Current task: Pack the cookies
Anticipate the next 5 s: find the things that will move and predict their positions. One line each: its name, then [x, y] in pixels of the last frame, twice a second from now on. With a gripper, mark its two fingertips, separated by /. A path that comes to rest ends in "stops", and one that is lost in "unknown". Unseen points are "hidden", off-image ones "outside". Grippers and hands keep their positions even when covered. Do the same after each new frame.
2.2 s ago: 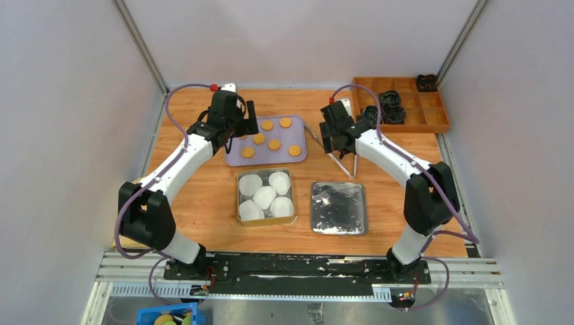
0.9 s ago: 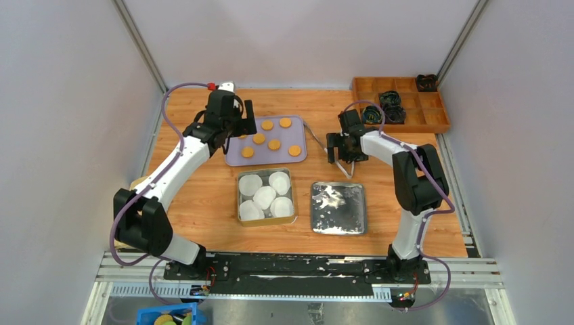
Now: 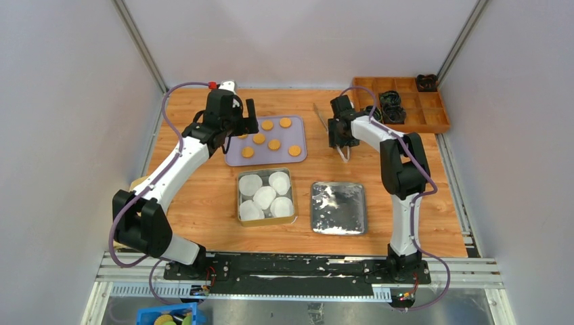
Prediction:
metal tongs: [337, 133] [343, 131] [347, 137] [348, 134] [349, 130] [349, 131] [346, 136] [344, 145] stops
robot's right gripper: [336, 147]/[350, 146] [341, 147]/[347, 146] [347, 152]/[354, 151] [349, 146]/[356, 146] [349, 147]/[358, 146] [348, 150]/[357, 149] [346, 154]/[355, 153] [343, 167]/[351, 165] [334, 160]/[354, 158] [335, 151]/[354, 151] [339, 151]/[349, 151]

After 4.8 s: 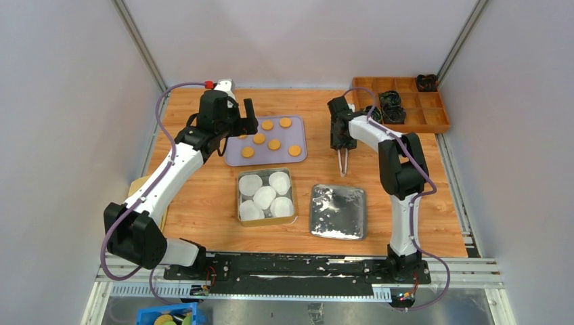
metal tongs: [342, 146] [346, 143] [348, 134] [336, 132] [322, 131] [314, 140] [313, 152] [310, 158] [303, 154] [297, 155] [291, 159]
robot's right gripper: [338, 150]/[348, 150] [343, 149]/[354, 148] [344, 143]/[357, 143] [343, 133]/[356, 133] [321, 140]/[334, 137] [307, 154]/[319, 149] [304, 170]/[317, 165] [311, 169]/[323, 164] [305, 161]/[317, 155] [295, 167]/[305, 160] [288, 168]/[299, 161]

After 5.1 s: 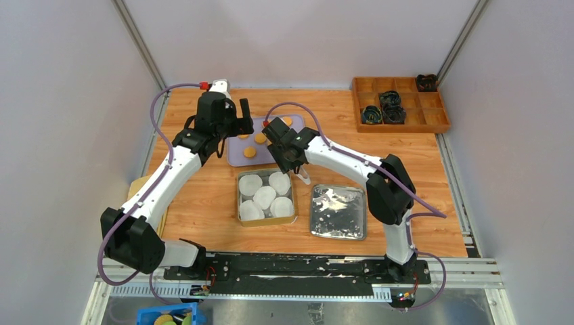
metal tongs: [290, 160] [291, 156] [300, 148] [308, 158] [308, 163] [307, 158] [311, 159] [312, 175] [301, 162] [297, 160] [293, 161]
round orange cookie: hidden hidden hidden hidden hidden [285, 143] [285, 153] [285, 155] [285, 155] [285, 155] hidden
robot's right gripper: [287, 167]/[298, 161] [290, 164]/[300, 157] [295, 155]/[306, 149] [305, 168]/[315, 162] [303, 167]/[313, 162] [303, 164]/[313, 160] [309, 171]/[318, 165] [308, 180]/[317, 175] [301, 167]/[308, 162] [293, 165]/[301, 159] [290, 166]/[299, 161]

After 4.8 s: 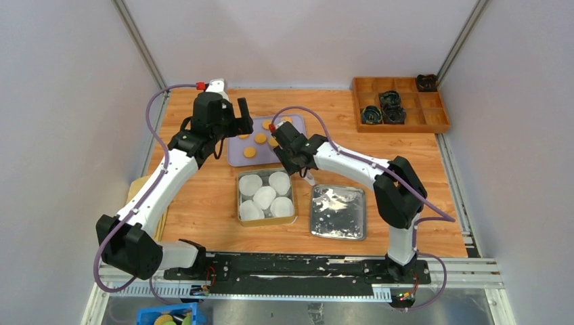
metal tongs: [295, 162] [291, 160] [291, 154] [297, 160] [303, 195] [302, 211] [288, 206] [284, 209] [284, 209] [282, 206] [289, 182]
round orange cookie: [274, 141] [272, 140] hidden [277, 145] [277, 178] [278, 195] [267, 192] [266, 196] hidden hidden hidden
robot's right gripper: [291, 167]/[301, 161] [289, 165]/[297, 159] [289, 161]/[298, 155] [297, 158]/[307, 153] [305, 203]/[314, 196] [303, 218]/[312, 210] [292, 213]/[300, 205] [289, 217]/[297, 208] [292, 217]/[300, 208] [288, 214]/[298, 203] [290, 192]/[299, 185]

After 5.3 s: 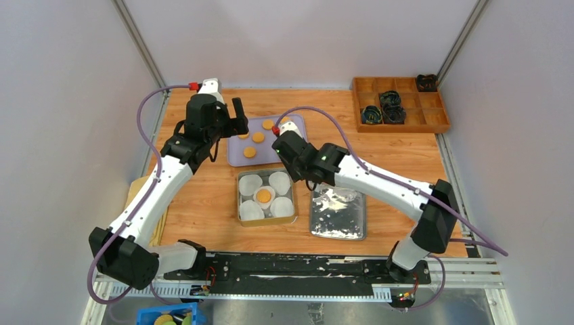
metal tongs: [297, 162] [293, 144] [296, 137] [296, 134] [299, 138] [291, 165] [281, 210] [275, 220] [273, 218] [273, 217] [277, 199]
round orange cookie: [286, 121] hidden hidden hidden hidden [269, 150] [255, 200] [249, 213] stops
robot's left gripper: [219, 122]/[247, 119] [220, 124]/[248, 121] [221, 124]/[248, 121] [221, 124]/[248, 121] [220, 124]/[247, 120] [205, 112]/[233, 105] [197, 117]/[226, 108] [197, 121]/[226, 112] [199, 121]/[228, 113] stops
robot's right gripper: [296, 170]/[304, 164] [295, 152]/[304, 147] [294, 145]/[304, 141] [293, 140]/[303, 136] [300, 143]/[310, 139] [293, 179]/[303, 171] [284, 219]/[292, 209] [274, 227]/[281, 217] [275, 224]/[281, 214] [272, 224]/[282, 210] [277, 202]/[282, 195]

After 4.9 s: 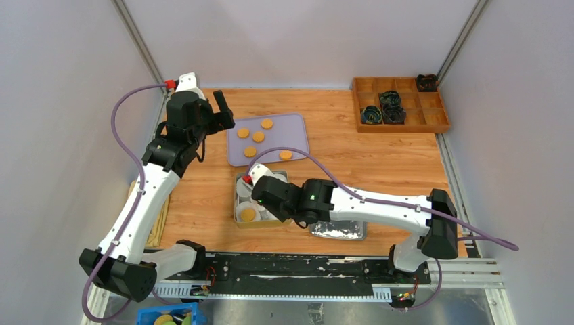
metal tongs: [275, 205] [289, 158] [285, 153] [278, 155] [272, 153] [283, 148] [294, 174] [301, 210] [304, 221] [306, 212] [311, 190]
round orange cookie: [258, 137] [258, 137] [258, 137] [257, 136] [254, 135] [264, 130] [272, 158] [276, 195] [280, 206] stops
robot's left gripper: [202, 118]/[231, 112] [205, 116]/[233, 110] [207, 117]/[235, 111] [208, 117]/[236, 111] [209, 118]/[237, 112] [210, 118]/[237, 112] [212, 118]/[240, 112] stops
robot's right gripper: [277, 207]/[282, 200] [287, 160]/[293, 155] [283, 162]/[292, 156] [277, 161]/[287, 154] [271, 158]/[280, 152] [280, 156]/[289, 151] [296, 179]/[305, 172] [300, 220]/[309, 212] [304, 226]/[313, 217] [305, 221]/[317, 212] [305, 181]/[317, 174]

